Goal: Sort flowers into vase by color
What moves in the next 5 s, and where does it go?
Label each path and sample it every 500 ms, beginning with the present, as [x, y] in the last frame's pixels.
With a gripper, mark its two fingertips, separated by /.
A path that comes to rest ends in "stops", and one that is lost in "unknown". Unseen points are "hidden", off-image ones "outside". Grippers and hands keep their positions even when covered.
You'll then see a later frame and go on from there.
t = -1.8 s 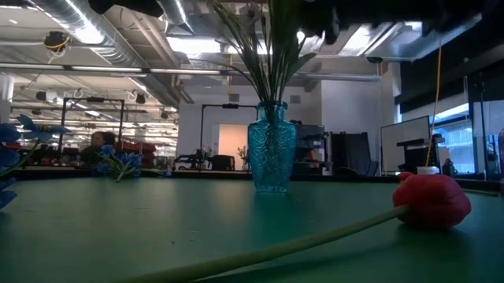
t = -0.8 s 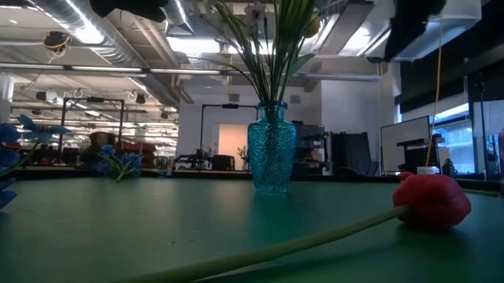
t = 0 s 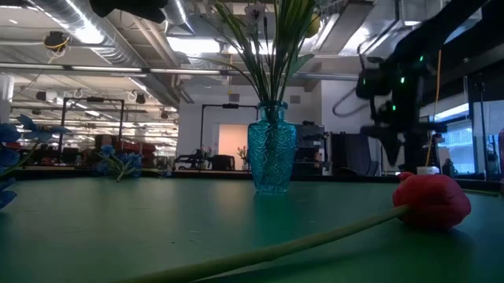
red tulip with leaves: [435, 184] [435, 184] [419, 184] [409, 185] [402, 181] [395, 153] [408, 75] [475, 43] hidden hidden [499, 39]
robot's left gripper: [162, 22]/[163, 9] [156, 36]/[157, 25] [153, 49]/[154, 40] [155, 48]/[156, 38] [155, 48]/[156, 38] [155, 48]/[156, 38] [159, 44]/[160, 34] [160, 43]/[162, 32] [178, 45]/[183, 35] stops
robot's right gripper: [387, 162]/[401, 161] [405, 176]/[414, 174] [398, 180]/[398, 180] [379, 174]/[391, 173] [381, 185]/[393, 184] [367, 149]/[368, 149] [381, 53]/[381, 54] outside outside outside outside

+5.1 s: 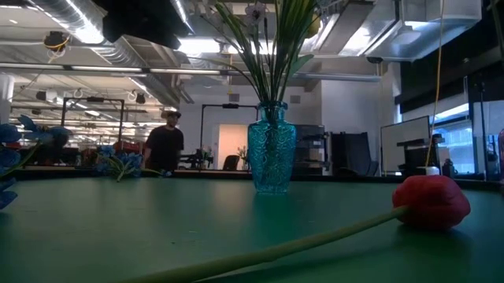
red tulip with leaves: [499, 39] [496, 37] [492, 34] [488, 31] [473, 41] [458, 50] [446, 56] [443, 58] [440, 61] stops
purple ribbed glass vase: [502, 157] [502, 157] [502, 157] [502, 157] [484, 156] [467, 155] [456, 154] stops
robot's left gripper: [179, 47]/[185, 37] [183, 52]/[189, 43] [183, 52]/[189, 43] [184, 53]/[190, 44] [184, 53]/[190, 44] [184, 53]/[190, 44] [183, 46]/[186, 37] outside [200, 59]/[196, 41] [300, 104]/[314, 87] [357, 191]/[391, 188]
robot's right gripper: outside outside outside outside outside outside outside/[431, 5] [442, 14]/[425, 33] [459, 1]/[441, 24] [447, 9]/[442, 25] [437, 13]/[438, 27]

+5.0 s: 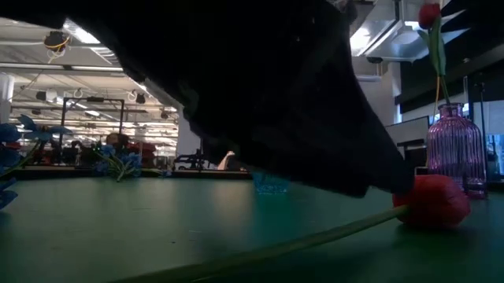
red tulip with bare stem: [358, 227] [339, 219] [314, 109] hidden hidden hidden hidden hidden hidden [446, 33] [433, 44]
robot's left gripper: [357, 191]/[391, 188] [369, 235]/[398, 237] [320, 160]/[320, 160] outside outside outside outside outside outside outside outside
robot's right gripper: [437, 13]/[438, 27] outside outside outside outside outside outside outside outside outside outside

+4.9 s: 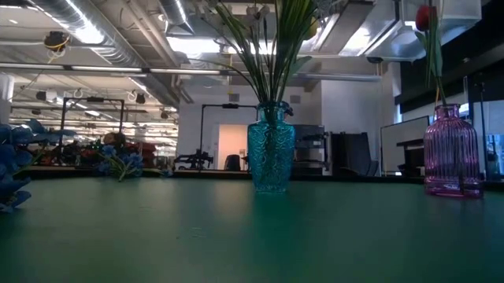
red tulip with bare stem: [430, 41] [447, 59] [450, 77] [435, 71] [429, 64] stops
large blue flower bunch: [19, 160] [19, 160] [19, 160] [19, 160] [22, 163] [106, 28] hidden [318, 39] [353, 35] [410, 28] [440, 37]
robot's right gripper: outside outside [430, 6]/[429, 7] outside/[426, 6] outside outside outside outside outside outside outside

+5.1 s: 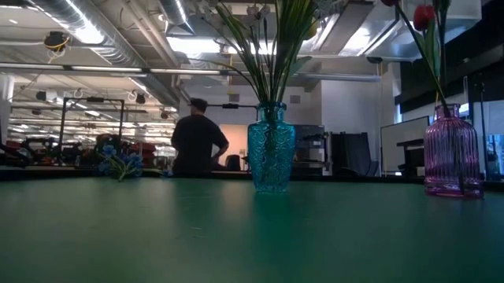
large blue flower bunch: [443, 41] [438, 47] [436, 50] [436, 51] [437, 53] [438, 56] stops
small blue flower bunch: [121, 164] [121, 164] [121, 164] [121, 164] [121, 164] [122, 166] [129, 159] [161, 108] [183, 33] hidden hidden
robot's left gripper: outside outside [131, 33]/[136, 28] [123, 111]/[136, 116] [118, 150]/[133, 153] [111, 166]/[127, 166] [114, 173]/[115, 173] [162, 119]/[163, 119] [176, 22]/[177, 21] outside outside
robot's right gripper: outside [419, 11]/[419, 12] [425, 31]/[421, 41] outside/[425, 11] [447, 4]/[432, 27] [449, 27]/[435, 43] [457, 33]/[443, 50] [473, 29]/[454, 49] outside/[489, 89] outside outside

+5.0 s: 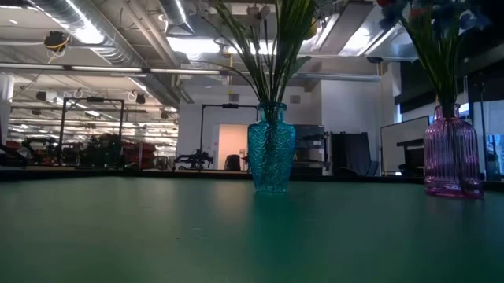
large blue flower bunch: [439, 57] [441, 57] [441, 57] [441, 57] [441, 57] [441, 57] [441, 57] [441, 57] [446, 58] [449, 58] [452, 57]
small blue flower bunch: hidden hidden hidden hidden hidden [435, 16] [438, 24] [443, 33] [446, 43] [445, 49] [447, 50]
robot's right gripper: outside outside outside outside outside outside outside outside outside [435, 34]/[434, 37] outside

